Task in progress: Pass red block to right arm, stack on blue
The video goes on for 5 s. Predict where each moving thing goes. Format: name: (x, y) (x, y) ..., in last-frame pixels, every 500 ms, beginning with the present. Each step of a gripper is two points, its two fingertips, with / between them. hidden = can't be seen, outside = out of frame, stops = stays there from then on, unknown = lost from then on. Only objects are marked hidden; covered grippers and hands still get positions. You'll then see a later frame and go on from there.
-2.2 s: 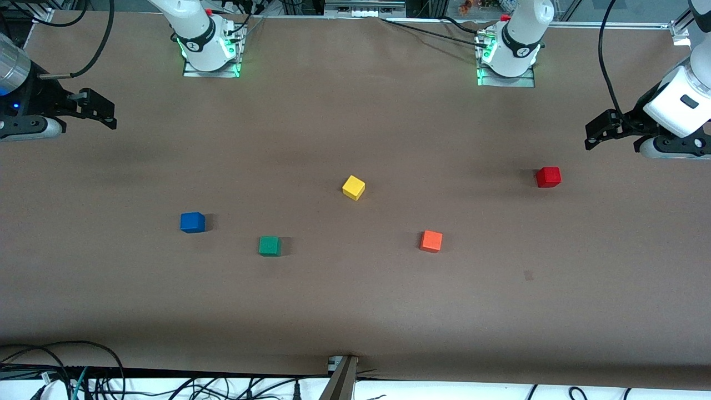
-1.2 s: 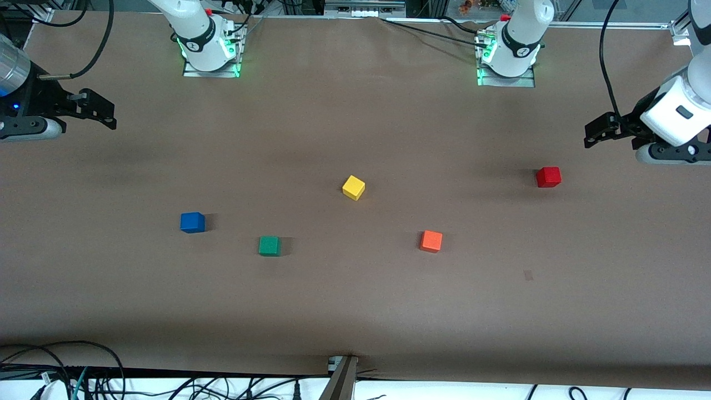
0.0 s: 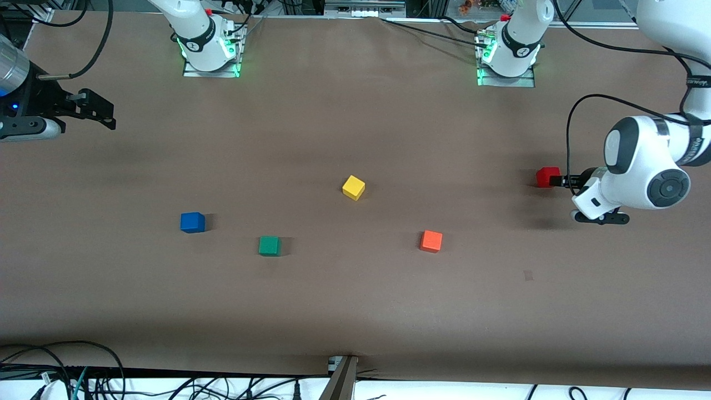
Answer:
red block: (548, 177) (548, 177) (548, 177) (549, 178) (555, 188) (525, 195) (495, 202) (461, 204) (416, 192) (371, 180) (353, 179)
robot's left gripper: (553, 181)/(585, 182) (540, 178)/(568, 180) (537, 175)/(565, 176) (539, 175)/(556, 176) (553, 188)/(571, 190) (563, 206)/(581, 217) (520, 206)/(531, 222) (445, 193)/(448, 214) (407, 180)/(406, 202) (368, 169)/(364, 191) (351, 169)/(348, 191)
robot's right gripper: (66, 129)/(112, 126) (67, 129)/(113, 126) (67, 129)/(113, 126) (67, 129)/(113, 126) (67, 130)/(113, 126) (70, 133)/(116, 129) (76, 137)/(120, 134) (91, 119)/(133, 108) (163, 126)/(180, 106) (205, 159)/(195, 146) (250, 190)/(239, 187)

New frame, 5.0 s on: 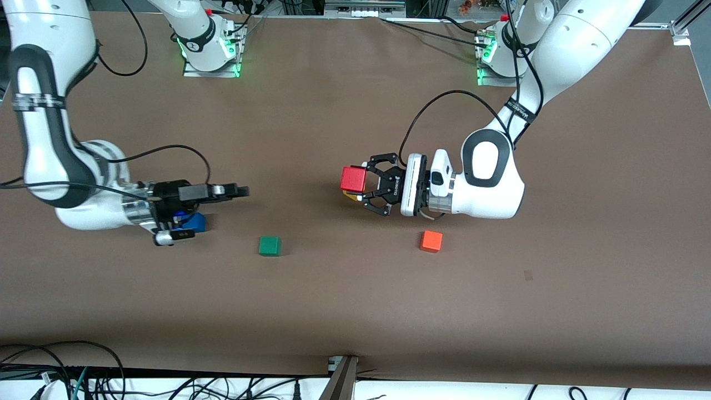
red block: (353, 179) (345, 180) (336, 182) (331, 182) (331, 182) (331, 182) (331, 184) (331, 186) (324, 189) (299, 193) (256, 187)
robot's left gripper: (351, 169)/(348, 191) (340, 173)/(338, 195) (328, 172)/(327, 194) (328, 173)/(327, 196) (328, 174)/(327, 196) (328, 174)/(327, 196) (328, 174)/(327, 196) (328, 172)/(327, 199) (331, 167)/(330, 206) (345, 171)/(345, 211) (369, 176)/(371, 215)
robot's right gripper: (250, 190)/(239, 187) (296, 202)/(289, 204) (314, 199)/(309, 200) (313, 183)/(307, 183) (325, 180)/(319, 180) (330, 180)/(325, 180) (336, 180)/(333, 180) (336, 181)/(333, 181) (331, 186)/(328, 185) (303, 190)/(303, 189) (252, 183)/(261, 181)

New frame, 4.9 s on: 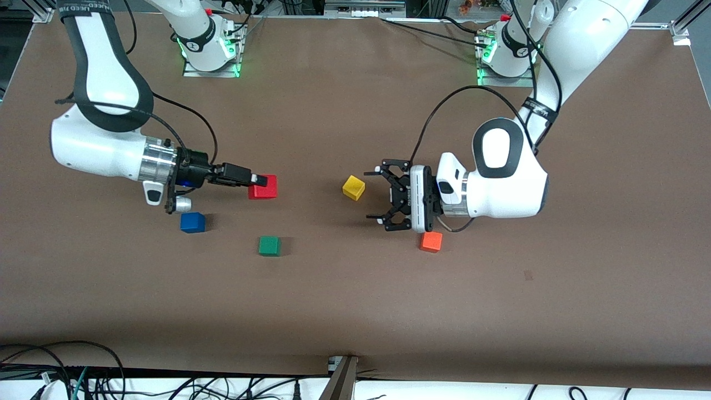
red block: (262, 187) (218, 187) (188, 192) (181, 205) (182, 210) (183, 215) stops
robot's left gripper: (365, 175)/(367, 214) (396, 175)/(402, 212) (426, 172)/(441, 205) (490, 174)/(518, 200) (547, 160)/(588, 174) (610, 148)/(655, 147) (614, 143)/(659, 142) (613, 137)/(658, 135) stops
robot's right gripper: (259, 185)/(267, 182) (210, 183)/(225, 181) (170, 188)/(189, 187) (171, 204)/(190, 203) (171, 214)/(189, 213) (173, 217)/(191, 216) (173, 218)/(191, 217) (174, 219)/(192, 218) (174, 219)/(192, 218) (166, 218)/(196, 216) (148, 211)/(182, 209)

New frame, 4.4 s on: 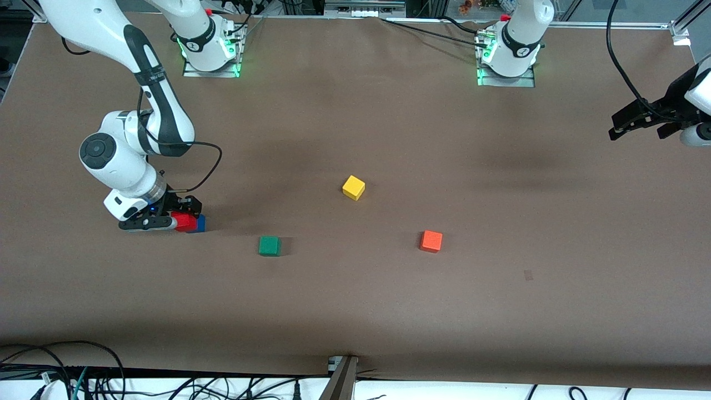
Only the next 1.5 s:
robot's right gripper: (168, 218)/(196, 217) (154, 213)/(187, 211) (116, 183)/(155, 181) (87, 126)/(129, 126)

